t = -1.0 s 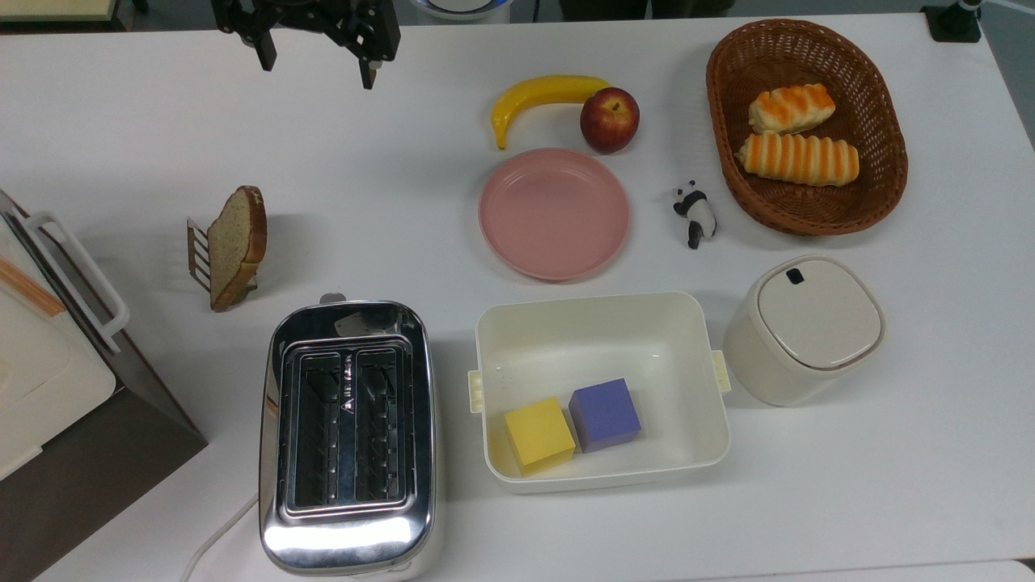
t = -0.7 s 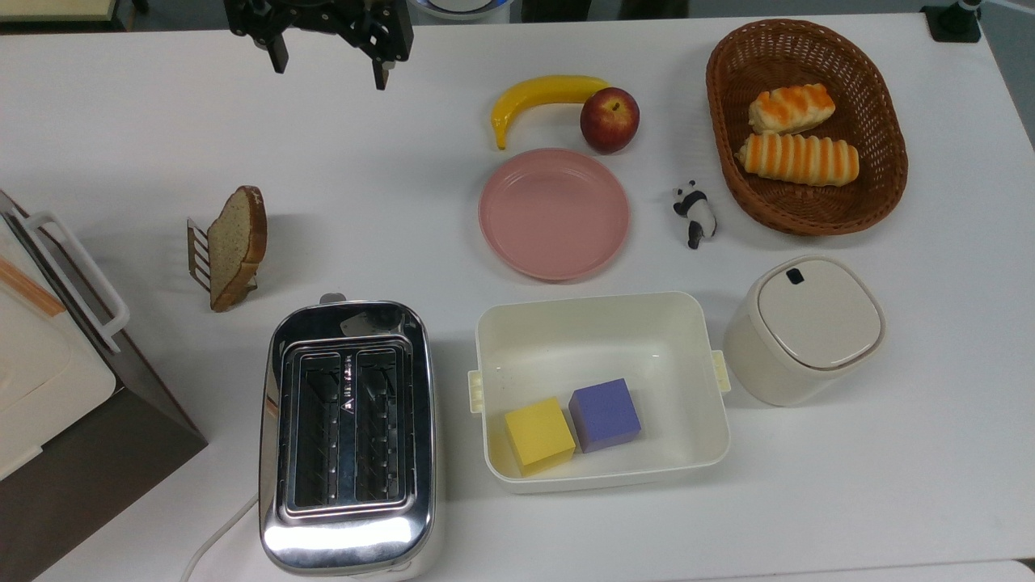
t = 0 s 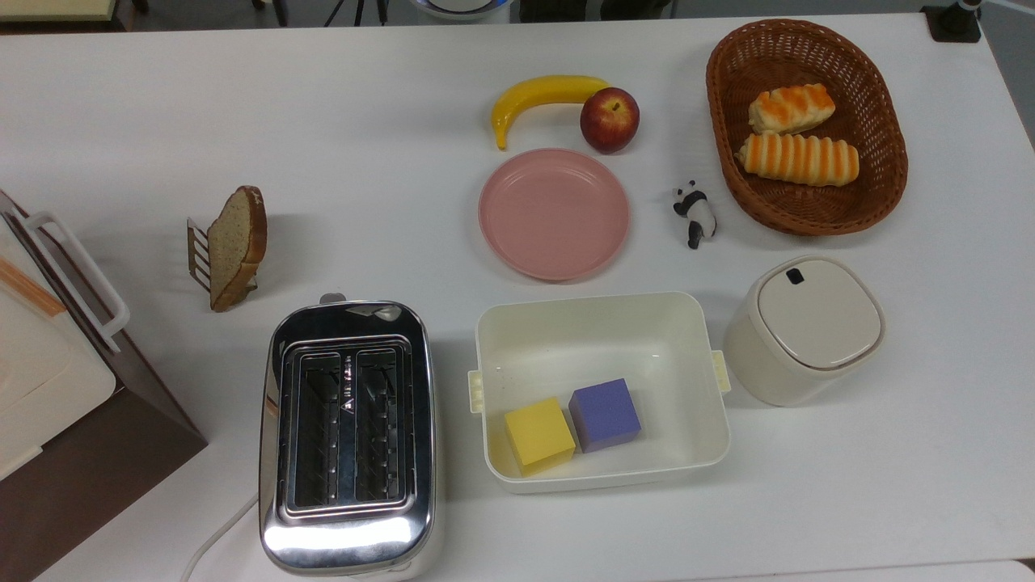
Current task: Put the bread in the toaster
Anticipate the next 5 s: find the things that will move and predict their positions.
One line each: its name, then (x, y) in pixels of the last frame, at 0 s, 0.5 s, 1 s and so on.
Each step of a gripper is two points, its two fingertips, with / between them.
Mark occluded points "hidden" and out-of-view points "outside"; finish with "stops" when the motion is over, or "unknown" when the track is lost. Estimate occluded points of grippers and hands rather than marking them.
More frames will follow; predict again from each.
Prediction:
slice of bread: (236, 247) (236, 247) (236, 247) (236, 247) (236, 247) (236, 247) (231, 244) (203, 240) (208, 246) stops
metal toast rack: (222, 259) (222, 259) (222, 259) (222, 259) (222, 259) (222, 259) (222, 259) (196, 258) stops
gripper: (285, 21)/(377, 18) (247, 72)/(332, 62) (226, 128)/(304, 124) (235, 185)/(304, 180) (222, 204)/(277, 201) (228, 216)/(269, 212) (228, 213)/(239, 212) (189, 201)/(200, 202) (205, 215)/(216, 215) (196, 215)/(223, 214) (183, 213)/(233, 212)

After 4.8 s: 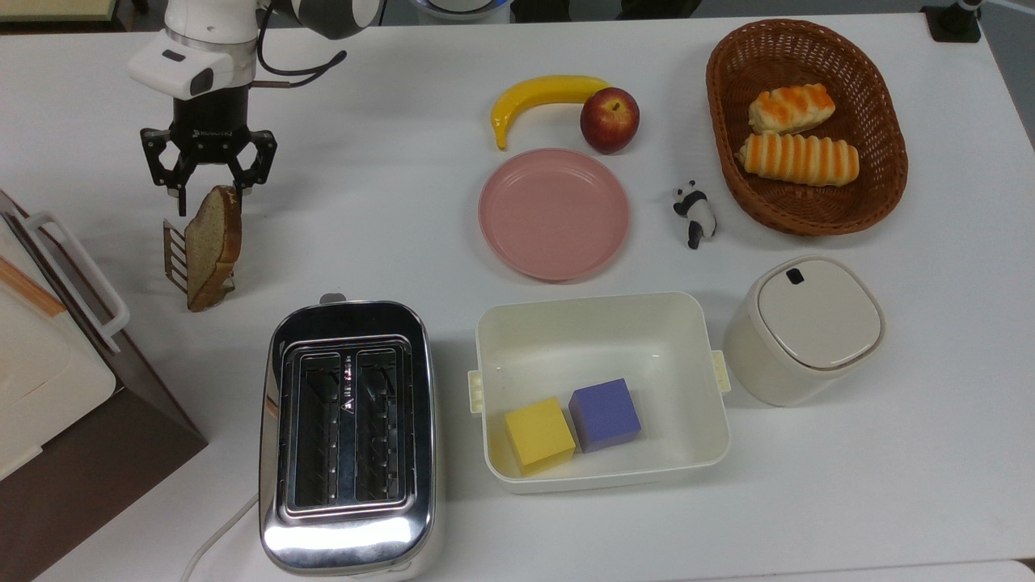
slice of bread: (213, 247) (208, 246) (203, 244) (194, 242) (184, 229) (211, 241) (269, 293) (337, 367) (359, 384) (365, 393) (360, 413)
gripper: (184, 213)/(234, 212) (183, 211)/(218, 211) (168, 203)/(213, 203) (178, 201)/(191, 201) (165, 186)/(174, 186) (207, 191)/(218, 191) (259, 214)/(271, 216) (339, 312)/(350, 314) (358, 322)/(370, 323) (365, 335)/(376, 337) (335, 330)/(402, 339)

